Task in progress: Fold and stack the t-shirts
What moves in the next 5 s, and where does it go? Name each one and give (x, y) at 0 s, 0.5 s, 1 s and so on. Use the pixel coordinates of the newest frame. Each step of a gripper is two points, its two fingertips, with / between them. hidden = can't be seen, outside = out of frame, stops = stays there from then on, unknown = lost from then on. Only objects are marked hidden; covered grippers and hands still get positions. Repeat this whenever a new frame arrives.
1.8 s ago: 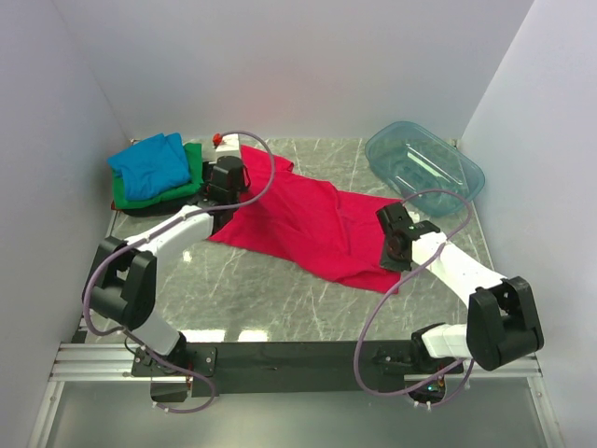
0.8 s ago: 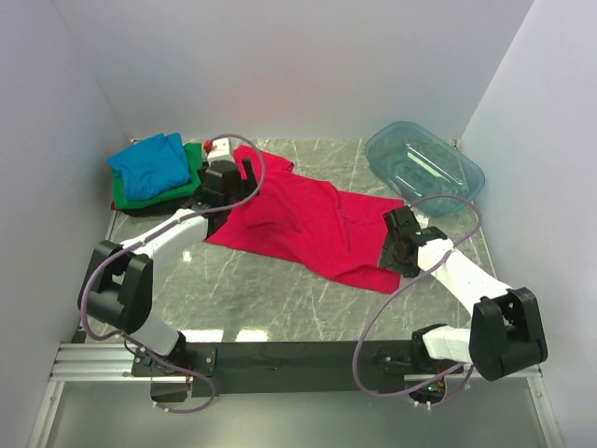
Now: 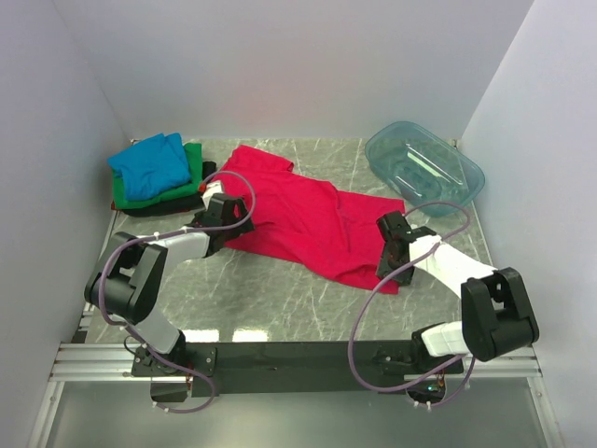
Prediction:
robot's left gripper: (222, 233)/(248, 223) (214, 230)/(239, 219) (211, 231)/(235, 219) (218, 222)/(244, 211) (234, 220)/(254, 214) (235, 223)/(250, 219) (243, 226)/(249, 224) (268, 209)/(268, 209) (266, 209)/(287, 206) (245, 203)/(268, 197) (245, 205)/(268, 199)
robot's right gripper: (384, 280)/(397, 284) (387, 286)/(387, 286) (386, 299)/(386, 299) (374, 272)/(392, 277) (361, 254)/(379, 256) (362, 256)/(380, 258) (363, 259)/(381, 262) (363, 260)/(380, 262) (361, 266)/(378, 269) stops

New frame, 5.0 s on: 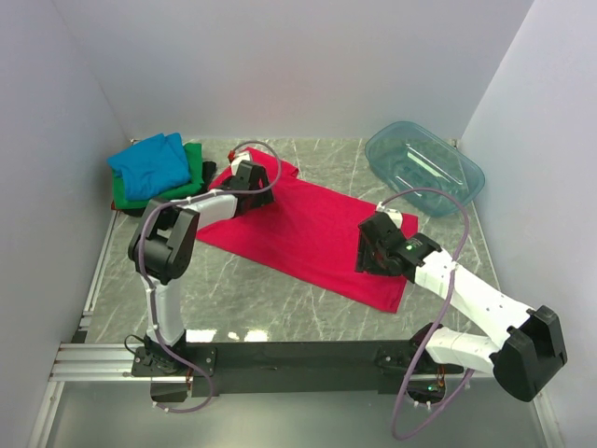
red t-shirt: (306, 231) (306, 231) (306, 231) (304, 232) (302, 244) (300, 255) (300, 259) (299, 262) (297, 268) stops
robot's left gripper: (245, 204)/(268, 198) (249, 183)/(272, 177) (239, 190)/(263, 184) (243, 225)/(267, 218) (249, 248)/(273, 240) (247, 262)/(272, 253) (235, 273)/(262, 264) (234, 280)/(259, 268) (230, 276)/(260, 265) (233, 207)/(263, 200) (239, 202)/(266, 198)
robot's right gripper: (359, 266)/(377, 269) (358, 272)/(376, 274) (355, 271)/(372, 273) (344, 271)/(360, 272) (348, 285)/(364, 287) (355, 296)/(373, 298) (327, 270)/(344, 271) (316, 285)/(333, 283) (317, 295)/(334, 292) (318, 278)/(336, 276) (329, 287)/(347, 285)

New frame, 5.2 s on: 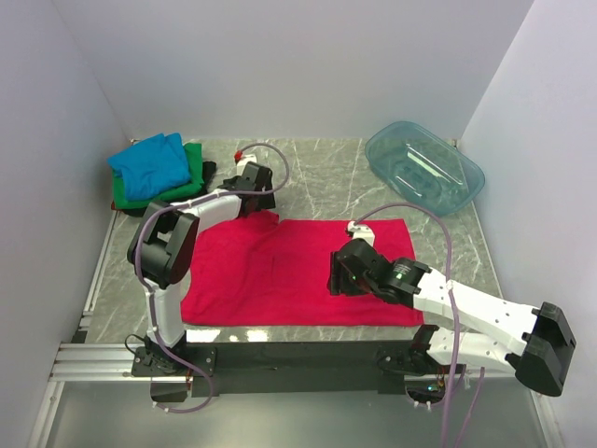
robot's left gripper: (240, 206)/(266, 203) (246, 212)/(257, 210) (242, 220)/(242, 220) (243, 247)/(248, 246) (227, 240)/(249, 229) (231, 224)/(248, 218) (230, 233)/(230, 233) (217, 264)/(230, 255) (221, 243)/(244, 233) (244, 233)/(267, 229) (214, 259)/(238, 249)

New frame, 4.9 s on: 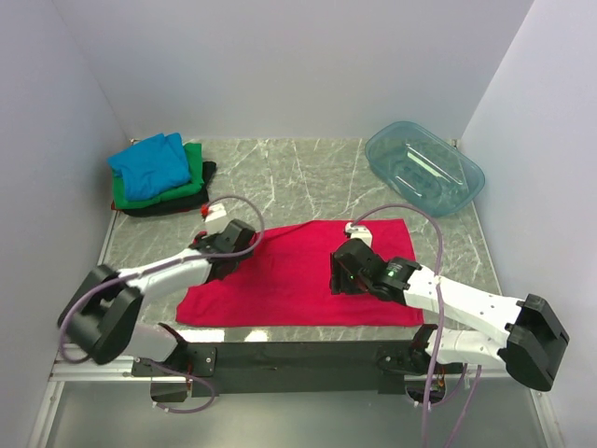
robot's left gripper: (217, 256)/(241, 248) (208, 247)/(231, 237) (217, 245)/(224, 243) (220, 247)/(220, 247) (220, 247)/(220, 247) (222, 250)/(222, 250) (222, 249)/(222, 249) (223, 250)/(223, 250) (213, 249)/(213, 249) (195, 253)/(195, 253) (183, 256)/(183, 256)
robot's right gripper: (331, 284)/(350, 283) (331, 285)/(349, 283) (339, 276)/(357, 276) (379, 239)/(397, 245) (392, 224)/(409, 231) (394, 210)/(409, 217) (398, 221)/(410, 227) (402, 222)/(402, 222) (409, 240)/(409, 240) (413, 243)/(413, 243) (414, 249)/(414, 249)

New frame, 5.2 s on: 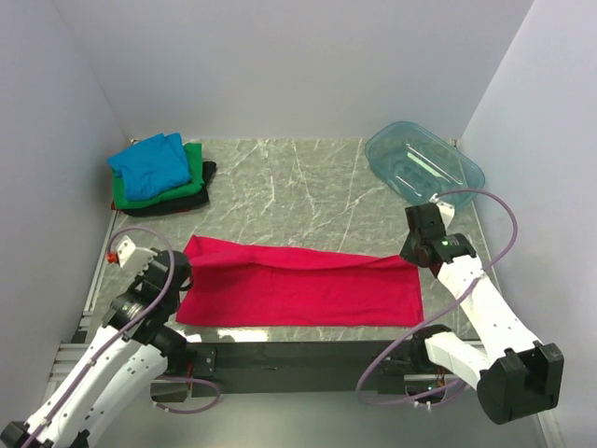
red t-shirt: (298, 286) (298, 287) (298, 287) (299, 287) (300, 284) (303, 273) stops
robot's left gripper: (178, 259)/(178, 259) (174, 267)/(176, 263) (178, 265)/(194, 245) (212, 259)/(235, 245) (217, 261)/(240, 247) (232, 237)/(254, 225) (217, 218)/(241, 204) (190, 229)/(214, 213) (187, 236)/(211, 219) stops
robot's right gripper: (411, 255)/(411, 255) (413, 262)/(413, 262) (402, 252)/(418, 258) (368, 258)/(382, 262) (355, 263)/(369, 267) (355, 250)/(368, 255) (341, 229)/(356, 231) (261, 230)/(273, 227) (244, 239)/(254, 236) (237, 257)/(246, 253) (237, 272)/(245, 266)

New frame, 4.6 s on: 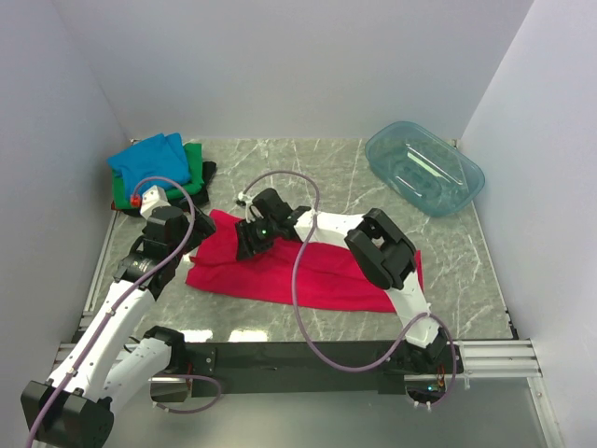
red t-shirt: (303, 268) (303, 269) (303, 269) (304, 269) (311, 260) (319, 247) (313, 248) (310, 247) (308, 246) (305, 243) (306, 239)
robot's left gripper: (186, 237)/(210, 220) (186, 237)/(210, 221) (189, 239)/(213, 223) (222, 256)/(246, 244) (245, 230)/(269, 219) (265, 197)/(288, 187) (273, 179)/(295, 171) (260, 177)/(284, 169) (264, 199)/(288, 192) (276, 183)/(299, 177) (279, 174)/(302, 169)
robot's right gripper: (237, 260)/(246, 255) (237, 274)/(245, 268) (244, 276)/(252, 270) (311, 252)/(322, 249) (347, 271)/(360, 272) (352, 275)/(366, 277) (326, 284)/(339, 285) (321, 275)/(335, 276) (331, 298)/(345, 298) (304, 298)/(318, 297) (304, 291)/(320, 290)

